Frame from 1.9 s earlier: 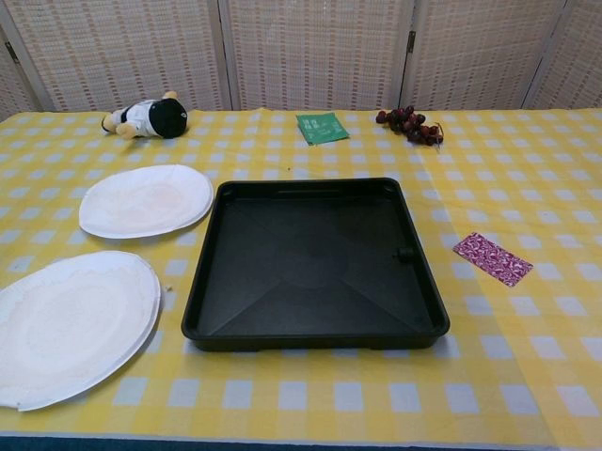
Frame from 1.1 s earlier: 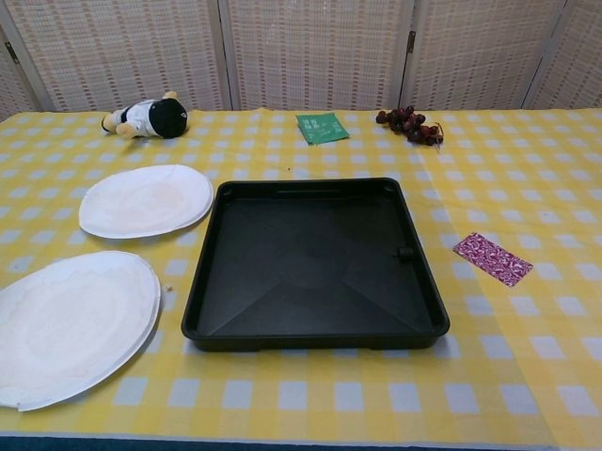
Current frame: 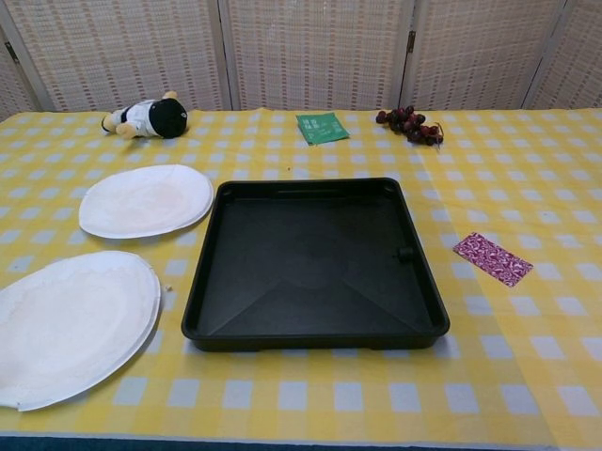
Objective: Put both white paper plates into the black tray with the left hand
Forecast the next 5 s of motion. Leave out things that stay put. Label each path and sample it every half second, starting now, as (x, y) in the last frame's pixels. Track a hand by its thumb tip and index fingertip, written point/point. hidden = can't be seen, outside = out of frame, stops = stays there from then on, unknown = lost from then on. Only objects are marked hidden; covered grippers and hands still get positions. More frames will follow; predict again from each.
white paper plate: (64, 330) (64, 330) (64, 330) (64, 330) (68, 326) (74, 318) (75, 311) (67, 292) (44, 257) (46, 230) (128, 221)
left robot hand: outside outside (0, 413)/(15, 376) (5, 407)/(23, 373) (17, 399)/(34, 371) (32, 387)/(38, 370) (31, 372)/(29, 364) (16, 333)/(12, 328) outside outside (64, 237)/(61, 228)

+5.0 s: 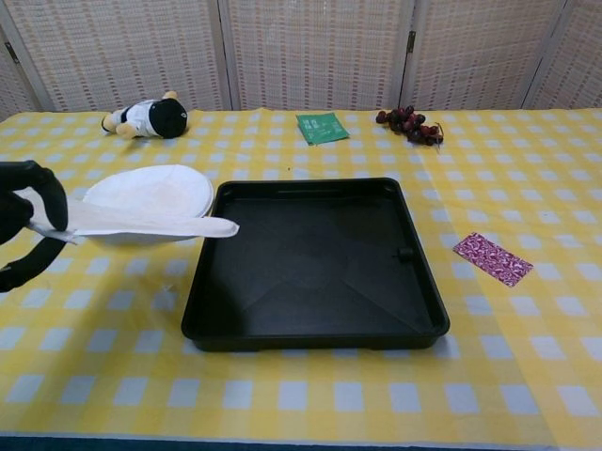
white paper plate: (128, 221) (226, 204) (294, 227) (319, 232) (321, 251) (314, 268) stops
left robot hand: (64, 237)/(61, 228) (179, 212)/(179, 204) (248, 252)/(268, 227) (274, 268)/(299, 228) (277, 291)/(330, 204) (270, 308)/(313, 220) (193, 242)/(225, 169) (129, 243)/(149, 205) (116, 244)/(127, 220) (126, 249)/(135, 225) (134, 239)/(140, 222)

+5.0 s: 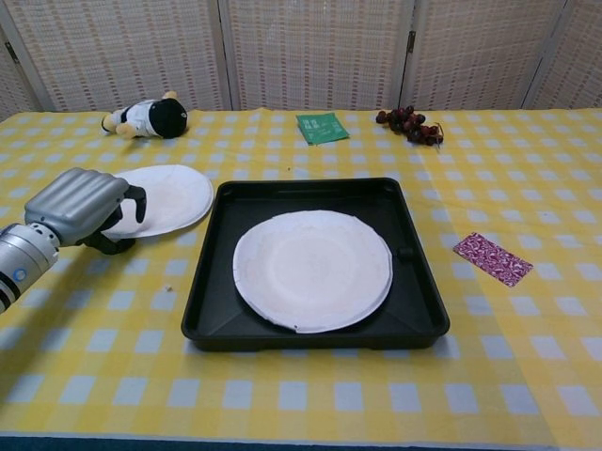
white paper plate: (147, 201) (149, 194) (161, 182) (202, 169) (266, 198) (309, 238) (326, 256) (332, 250) (329, 263) stops
left robot hand: (134, 239)/(140, 222) (138, 224)/(136, 218) (147, 208)/(145, 203) (173, 204)/(172, 197) (230, 240)/(231, 229) (276, 280)/(279, 269) (297, 297)/(299, 287) (306, 294)/(325, 258) (299, 315)/(340, 228) (195, 267)/(232, 175) outside

